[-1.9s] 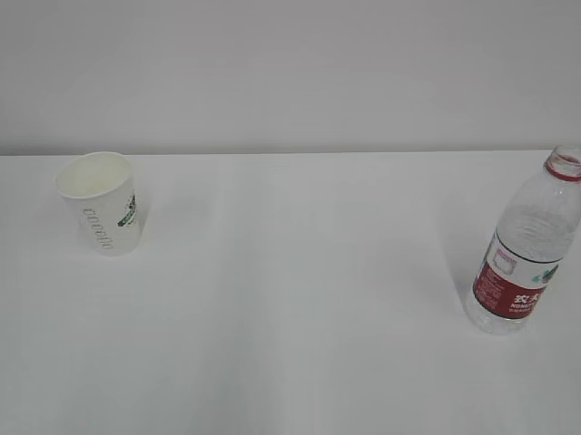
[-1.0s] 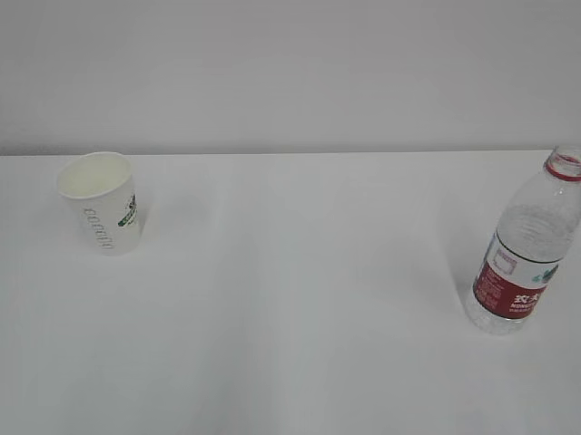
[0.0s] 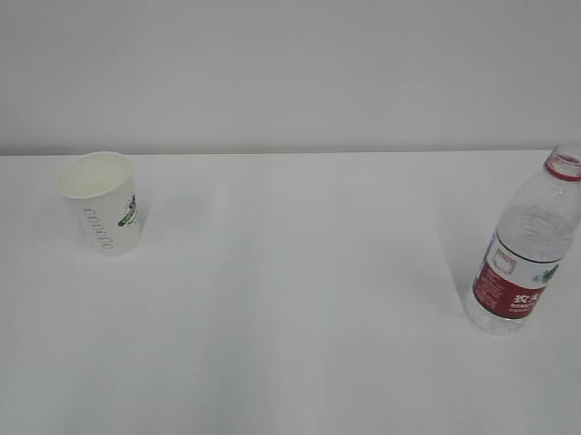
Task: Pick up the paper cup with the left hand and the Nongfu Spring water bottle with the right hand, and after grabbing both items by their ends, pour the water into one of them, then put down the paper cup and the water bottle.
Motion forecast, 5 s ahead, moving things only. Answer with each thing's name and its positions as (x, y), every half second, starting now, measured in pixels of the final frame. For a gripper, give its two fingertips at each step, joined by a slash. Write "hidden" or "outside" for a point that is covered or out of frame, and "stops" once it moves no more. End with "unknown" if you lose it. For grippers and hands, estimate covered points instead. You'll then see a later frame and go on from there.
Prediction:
robot's left gripper: outside outside outside outside outside outside outside outside outside outside/(6, 314) outside/(13, 313)
robot's right gripper: outside outside outside outside outside outside outside outside (573, 211)/outside (574, 272)/outside (564, 296)/outside

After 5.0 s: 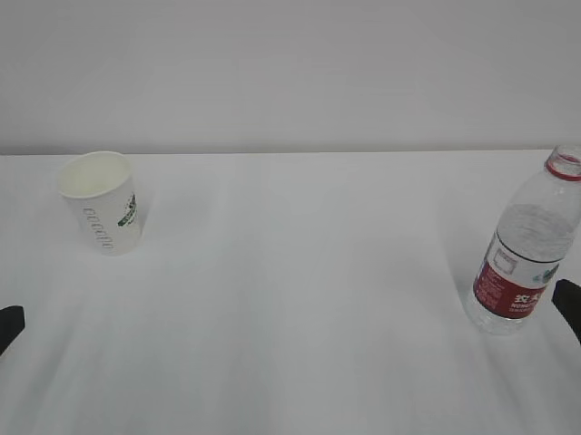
robot's left gripper: outside/(12, 313) outside/(25, 331) (3, 296)/(48, 306) (9, 288)/(54, 298) (34, 328)/(76, 336) (34, 306)/(76, 314) (37, 307)/(79, 316) (28, 302)/(71, 310) stops
robot's right gripper: (564, 296)/outside (561, 299)/outside (535, 308)/outside (529, 297)/outside (529, 297)/outside (529, 292)/outside (523, 295)/(578, 281) (517, 290)/(572, 270) (534, 285)/outside (520, 305)/(577, 293) (524, 313)/(579, 303)

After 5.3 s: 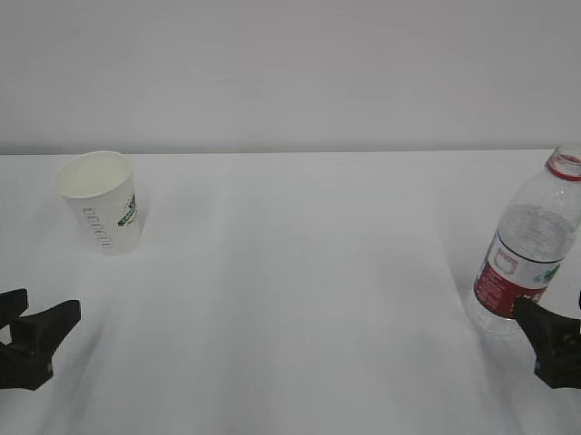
clear water bottle with red label: (525, 243) (525, 243) (524, 242) (523, 239) (520, 234) (519, 231) (520, 233) (522, 235) (525, 237) (530, 216) (533, 208)
robot's left gripper: (27, 302)/(70, 309) (27, 302)/(70, 309) (27, 302)/(70, 310) (27, 302)/(71, 310) (24, 291)/(67, 298) (21, 282)/(65, 289) (21, 282)/(65, 289) (20, 282)/(64, 289) (20, 282)/(64, 289) (26, 278)/(70, 286) (40, 258)/(89, 266)
robot's right gripper: (524, 313)/(579, 302) (517, 292)/(572, 282) (497, 295)/(549, 285) (492, 277)/(544, 268) (484, 272)/(535, 262) (475, 291)/(530, 284) (467, 258)/(520, 252) (472, 256)/(513, 250) (474, 263)/(516, 256) (477, 246)/(518, 235) (478, 241)/(520, 230)

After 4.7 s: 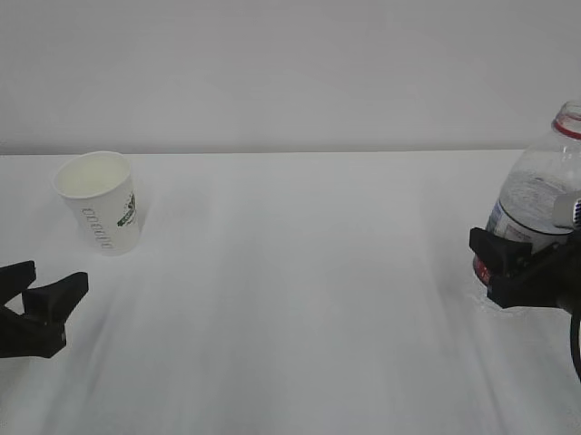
robot's left gripper: (33, 274)/(77, 282) (32, 256)/(91, 262) (53, 245)/(109, 250) (33, 242)/(86, 246) (48, 222)/(94, 229) (50, 222)/(93, 229) (50, 231)/(93, 238) (51, 236)/(97, 243) (54, 237)/(100, 241) (63, 227)/(107, 231) (73, 222)/(115, 226)
robot's right gripper: (478, 239)/(520, 228) (478, 240)/(520, 229) (478, 240)/(520, 229) (478, 237)/(520, 225) (478, 232)/(521, 220) stops

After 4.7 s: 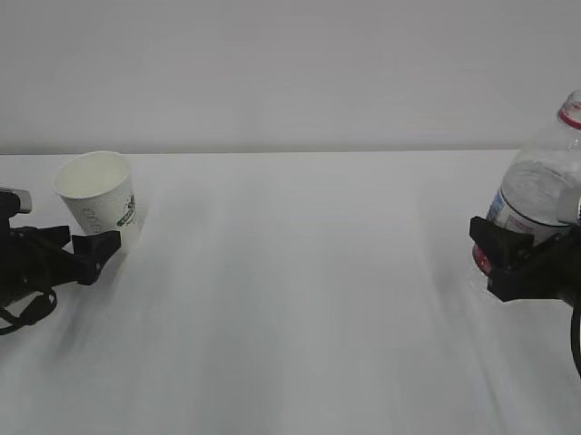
white paper cup: (102, 203) (108, 199) (115, 196) (121, 192) (122, 191) (118, 189) (118, 187) (137, 195) (144, 197) (154, 207) (169, 222)
clear water bottle with red label: (534, 198) (534, 198) (534, 198) (534, 198) (534, 198) (534, 198) (534, 198) (534, 198) (533, 199) (526, 203) (516, 211)
robot's left gripper: (68, 234)/(111, 237) (77, 218)/(119, 222) (86, 220)/(126, 223) (105, 211)/(145, 215) (110, 213)/(150, 221) (108, 208)/(149, 214) (104, 198)/(143, 203) (127, 202)/(157, 210) (142, 204)/(169, 215) (154, 214)/(178, 231) (173, 226)/(191, 250)
robot's right gripper: (479, 228)/(521, 216) (479, 228)/(521, 216) (479, 228)/(521, 216) (479, 228)/(521, 216) (479, 228)/(521, 216) (479, 228)/(521, 216) (479, 228)/(521, 216) (479, 228)/(521, 216) (479, 231)/(521, 219) (473, 234)/(514, 221) (459, 248)/(498, 232)

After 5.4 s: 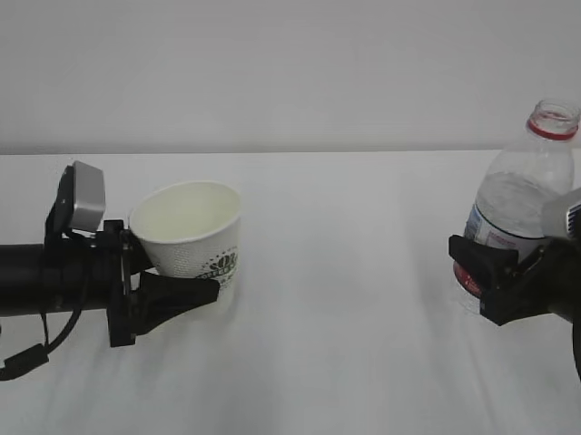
white paper cup: (190, 245) (237, 277) (265, 297) (284, 308) (298, 317) (301, 318) (304, 297) (308, 269) (313, 241) (314, 243) (314, 248)
clear water bottle with red label: (512, 209) (492, 203) (466, 192) (447, 182) (417, 176) (394, 162) (389, 142) (389, 121) (389, 100) (385, 90) (382, 82)
robot's left gripper: (195, 249)/(207, 280) (241, 279)/(250, 319) (272, 301)/(279, 346) (286, 306)/(294, 353) (305, 322)/(312, 374) (305, 323)/(313, 375) (306, 313)/(314, 367) (306, 290)/(315, 343) (324, 244)/(331, 296) (323, 254)/(330, 307) (321, 256)/(328, 308)
robot's right gripper: (457, 247)/(496, 229) (448, 248)/(485, 226) (414, 242)/(448, 215) (400, 228)/(431, 197) (378, 240)/(405, 205) (360, 213)/(384, 173) (357, 210)/(378, 166) (355, 156)/(379, 108) (356, 157)/(379, 108) (352, 135)/(374, 82) (354, 140)/(375, 86)

